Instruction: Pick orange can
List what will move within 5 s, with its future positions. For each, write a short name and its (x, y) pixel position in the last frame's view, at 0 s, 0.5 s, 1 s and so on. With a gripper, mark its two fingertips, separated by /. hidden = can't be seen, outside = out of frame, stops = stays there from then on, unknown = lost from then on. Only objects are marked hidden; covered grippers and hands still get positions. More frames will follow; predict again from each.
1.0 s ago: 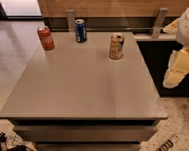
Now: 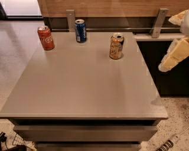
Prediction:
robot gripper: (161, 68)/(170, 20) (154, 57)/(169, 15) (141, 55)/(159, 21) (134, 57)/(153, 28) (132, 57)/(151, 30) (129, 57)/(147, 31) (122, 55)/(139, 33) (117, 55)/(133, 36) (111, 52)/(121, 39) (112, 49)/(117, 42) (111, 48)/(116, 41)

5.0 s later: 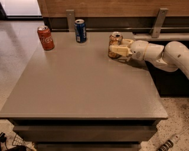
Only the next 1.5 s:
orange can: (115, 45) (115, 43) (116, 35) (119, 28)
robot gripper: (111, 48)/(116, 41) (110, 46)/(115, 39) (112, 39)/(117, 31) (114, 32)/(120, 23)

